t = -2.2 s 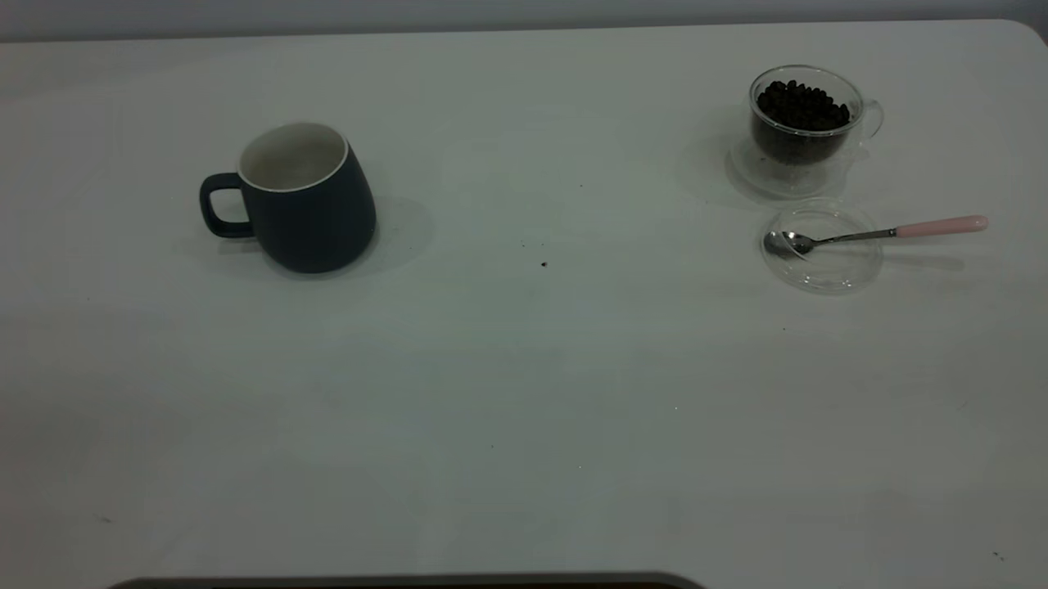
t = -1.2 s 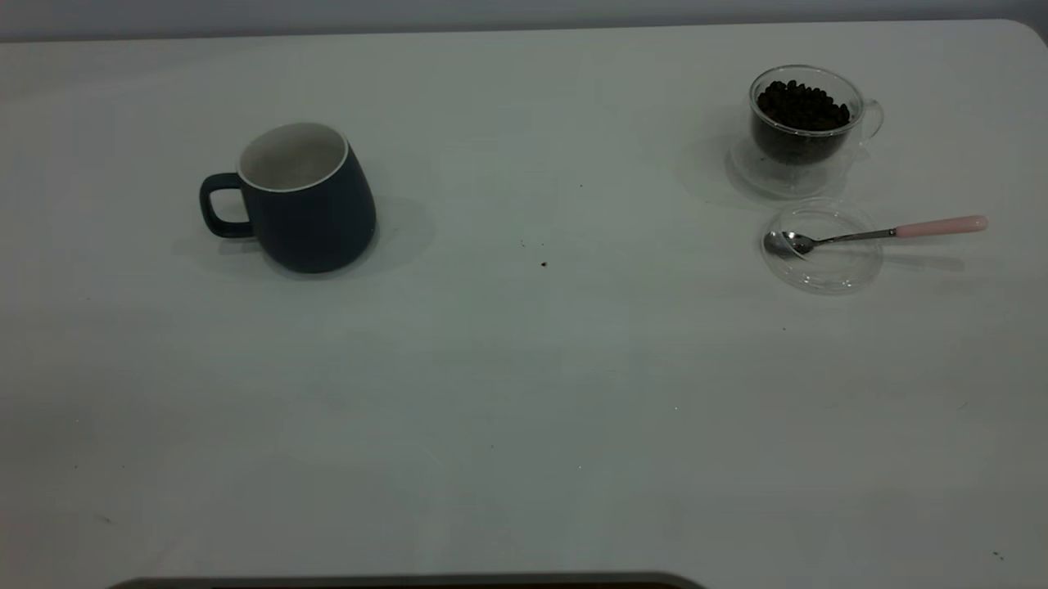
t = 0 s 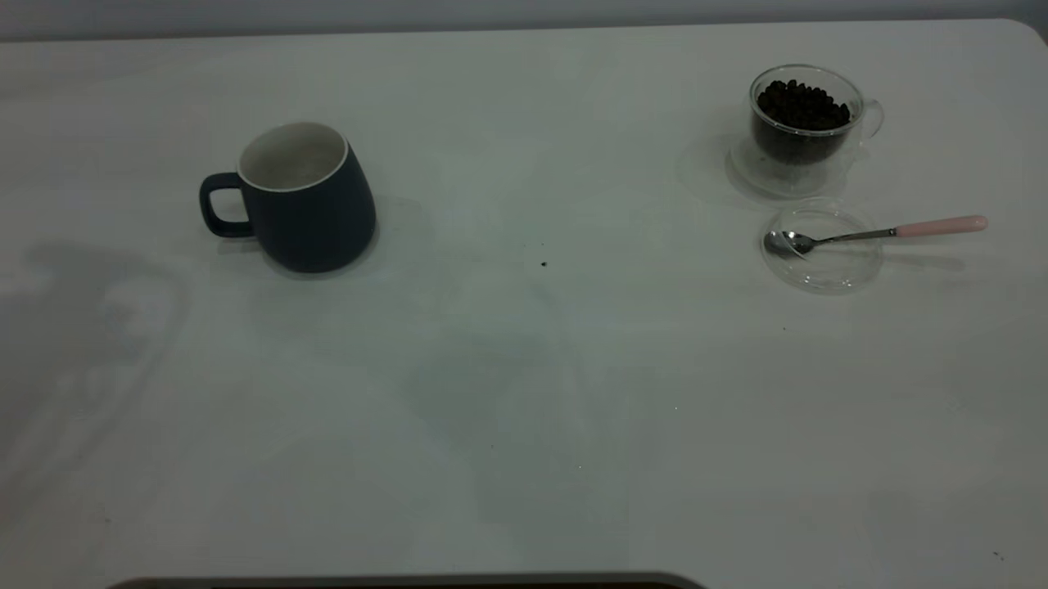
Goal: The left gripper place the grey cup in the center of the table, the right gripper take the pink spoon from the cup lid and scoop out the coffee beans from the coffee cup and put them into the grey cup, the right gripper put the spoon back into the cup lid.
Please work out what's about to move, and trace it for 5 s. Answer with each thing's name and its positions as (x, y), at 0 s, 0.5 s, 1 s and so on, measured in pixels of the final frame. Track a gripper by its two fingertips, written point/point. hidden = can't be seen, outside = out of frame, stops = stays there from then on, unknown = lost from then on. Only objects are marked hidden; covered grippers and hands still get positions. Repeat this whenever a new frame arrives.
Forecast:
dark grey mug: (296, 198) (296, 198) (296, 198) (362, 196) (439, 193) (459, 194) (478, 194) stops
robot's left gripper: outside (97, 88)/(123, 131) (205, 148)/(202, 193) (306, 158)/(294, 207) (404, 147)/(397, 200) (438, 150)/(434, 203) (263, 44)/(280, 84) outside outside outside outside

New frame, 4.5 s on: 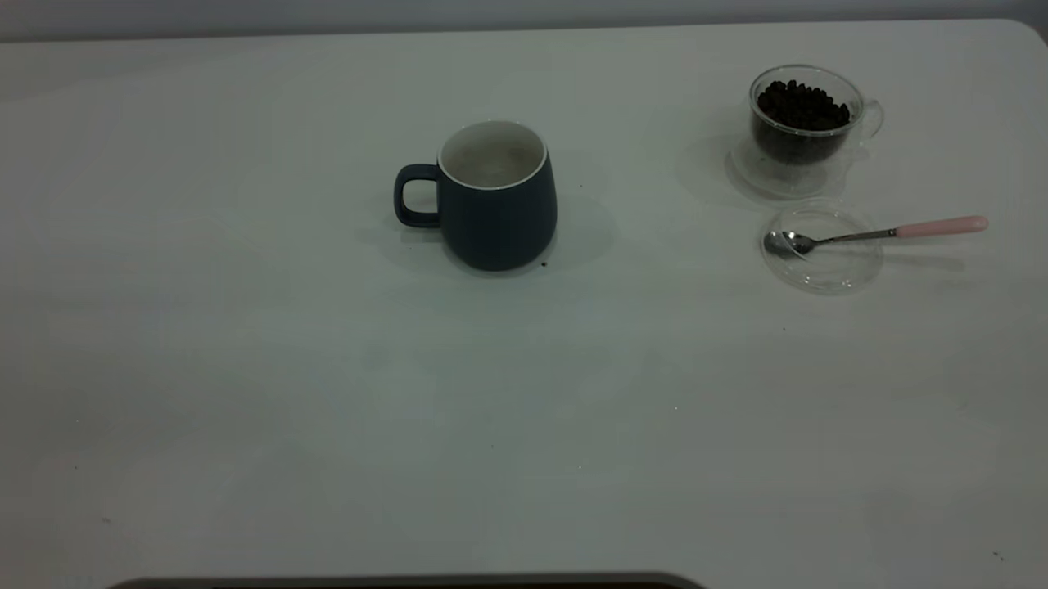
robot's right gripper: outside outside outside outside outside outside outside outside (1014, 149)/outside (986, 176)/(1013, 218) (941, 204)/(965, 248)

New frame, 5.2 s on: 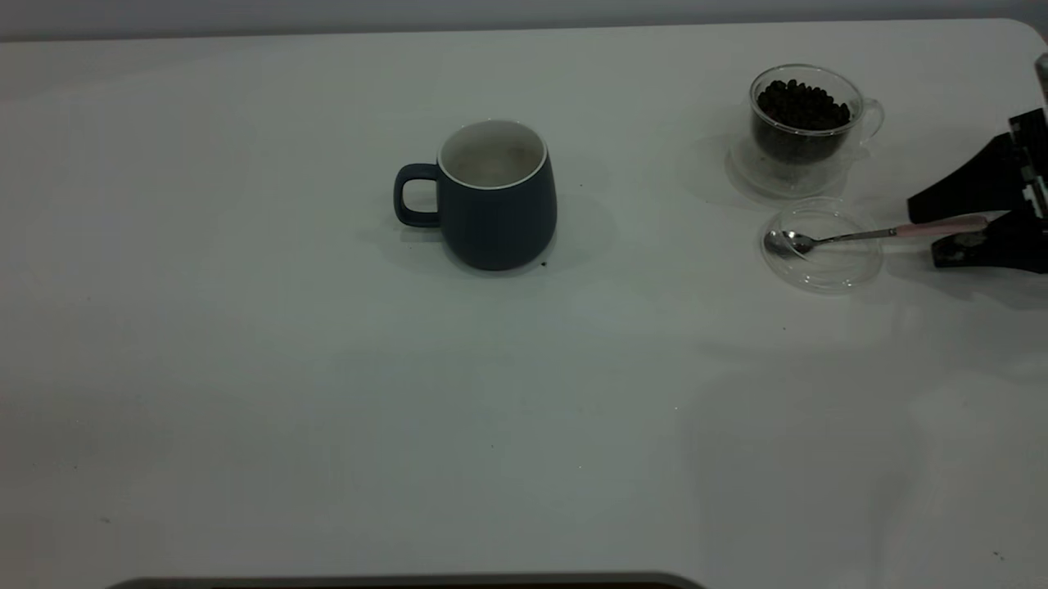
pink-handled spoon: (876, 236) (869, 230) (861, 224) (910, 179) (922, 11) (889, 59) (870, 92) (882, 94) (890, 90) (895, 75) (910, 68)
spoonful of coffee beans: (802, 110) (802, 110) (802, 110) (802, 110) (802, 110) (798, 111) (796, 111) (799, 111) (803, 105) (808, 88) (823, 80)
robot's right gripper: (913, 214)/(937, 258) (899, 212)/(921, 250) (904, 221)/(909, 231) (954, 176)/(958, 183) outside/(990, 0) (913, 60)/(918, 66) (908, 81)/(912, 89) (940, 80)/(944, 89) (926, 83)/(930, 93) (949, 64)/(951, 74) (961, 60)/(963, 71)

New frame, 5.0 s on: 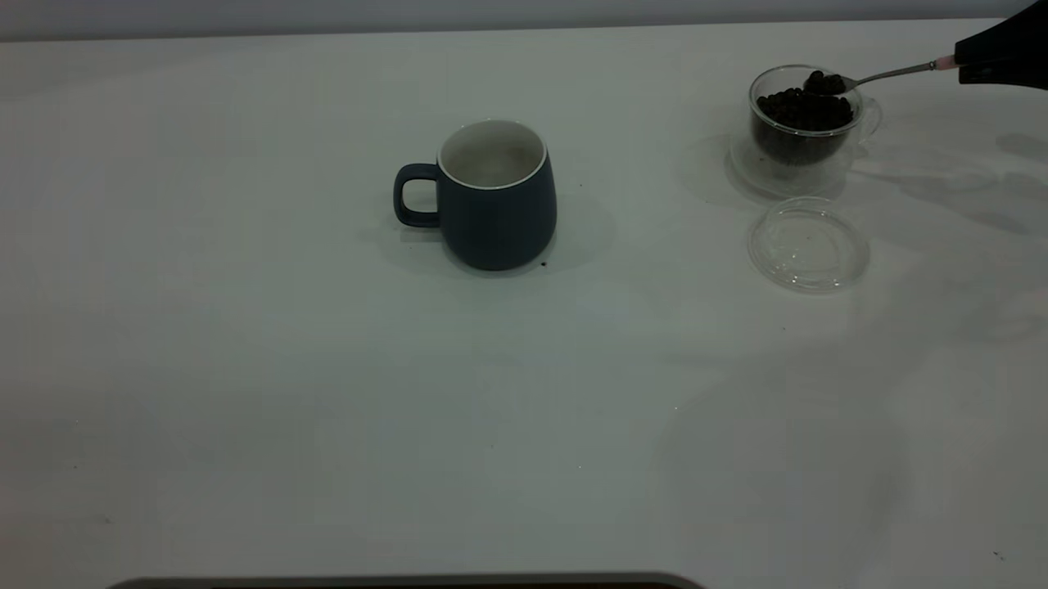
pink-handled spoon: (912, 70) (885, 45) (810, 28) (719, 34) (635, 48) (576, 68) (592, 60) (659, 22) (827, 60) (918, 144) (886, 194)
spoonful of coffee beans: (825, 82) (794, 57) (719, 44) (632, 55) (548, 74) (489, 99) hidden hidden hidden hidden hidden
robot's right gripper: (961, 62)/(963, 72) (933, 37)/(935, 48) (864, 13)/(866, 24) (765, 20)/(768, 31) (680, 27)/(684, 38) (615, 44)/(620, 55) (614, 78)/(619, 83) outside outside (962, 121)/(966, 127) (935, 196)/(940, 202)

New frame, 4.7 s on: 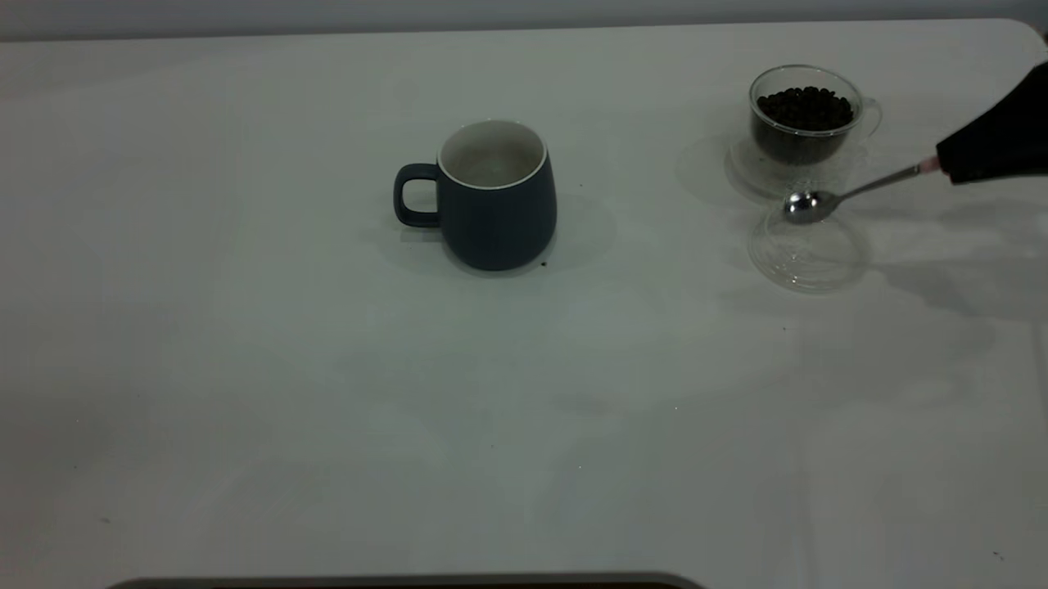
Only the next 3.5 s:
pink-handled spoon: (894, 177) (880, 207) (865, 219) (859, 231) stops
robot's right gripper: (946, 162)/(951, 168) (929, 215)/(935, 220) (903, 219)/(908, 225) (904, 227)/(921, 244) (897, 204)/(935, 232) (871, 77)/(918, 90) outside outside

